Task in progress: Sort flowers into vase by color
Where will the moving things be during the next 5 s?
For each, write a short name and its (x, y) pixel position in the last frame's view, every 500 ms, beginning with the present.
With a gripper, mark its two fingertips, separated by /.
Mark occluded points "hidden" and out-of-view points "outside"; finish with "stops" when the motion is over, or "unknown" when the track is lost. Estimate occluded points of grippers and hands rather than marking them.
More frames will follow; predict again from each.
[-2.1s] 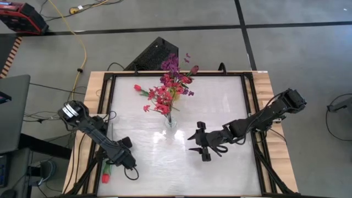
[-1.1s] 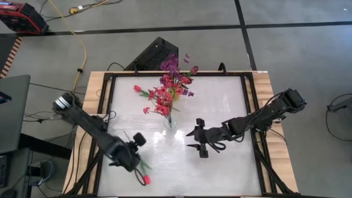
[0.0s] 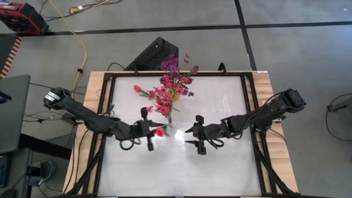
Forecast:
red tulip: (164, 131) (172, 127) (173, 125) (171, 120) (169, 128) (169, 132) stops
pink-red blossom sprig: (162, 106) (162, 106) (162, 106) (163, 107) (169, 112) (171, 114) stops
robot's left gripper: (167, 125)/(167, 125) (168, 120)/(168, 120) (170, 121)/(170, 121) (169, 120)/(169, 120) (168, 123)/(169, 124) (164, 122)/(164, 129) (147, 120)/(148, 127) (136, 106)/(141, 106) (144, 97)/(148, 96) (144, 89)/(149, 91) (149, 95)/(147, 100)
robot's right gripper: (185, 142)/(185, 132) (186, 141)/(186, 132) (186, 141)/(186, 132) (186, 141)/(186, 132) (186, 141)/(186, 132) (186, 141)/(186, 132) (186, 141)/(186, 132) (187, 141)/(187, 132) (188, 144)/(188, 134) (192, 146)/(191, 137) (192, 146)/(191, 137)

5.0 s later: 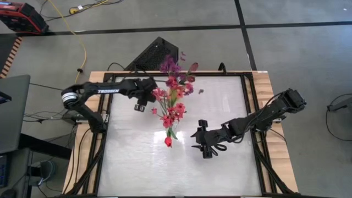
red tulip: (151, 96) (152, 93) (146, 98) (140, 103) (134, 108) (131, 116) (143, 120) (148, 128) (154, 140) (158, 141) (158, 140)
robot's left gripper: (149, 95)/(147, 100) (157, 97)/(154, 102) (151, 104)/(150, 104) (140, 101)/(140, 101) (132, 108)/(132, 108) (134, 121)/(134, 121) (150, 129)/(150, 129) (153, 135)/(153, 135) (158, 154)/(158, 154) (160, 153)/(160, 153) (161, 149)/(161, 149)
robot's right gripper: (192, 146)/(191, 137) (191, 141)/(190, 132) (190, 140)/(190, 131) (189, 136)/(189, 128) (186, 136)/(186, 127) (186, 143)/(186, 133) (179, 151)/(178, 141) (169, 155)/(169, 145) (166, 161)/(165, 151) (162, 161)/(162, 152) (160, 157)/(161, 151)

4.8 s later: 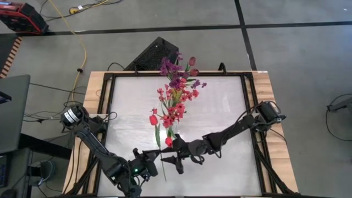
red tulip: (158, 140) (159, 141) (160, 142) (175, 130) (190, 118) (192, 113) (189, 111) (181, 113) stops
robot's left gripper: (161, 151)/(161, 151) (162, 148)/(162, 148) (159, 150)/(157, 148) (141, 125)/(141, 129) (145, 116)/(146, 121) (155, 115)/(155, 120) (162, 117)/(163, 122) (169, 121)/(169, 126) (170, 121)/(170, 125) (169, 119)/(169, 124) (158, 112)/(158, 117)
robot's right gripper: (161, 159)/(161, 151) (160, 153)/(160, 150) (164, 153)/(164, 152) (182, 160)/(182, 159) (188, 121)/(189, 120) (178, 117)/(178, 117) (177, 117)/(177, 116) (175, 117)/(175, 117) (173, 120)/(173, 119) (175, 123)/(176, 117) (192, 129)/(194, 118)

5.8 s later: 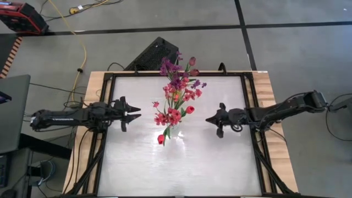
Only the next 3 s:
robot's right gripper: (205, 120)/(205, 120) (212, 116)/(212, 116) (215, 108)/(215, 107) stops

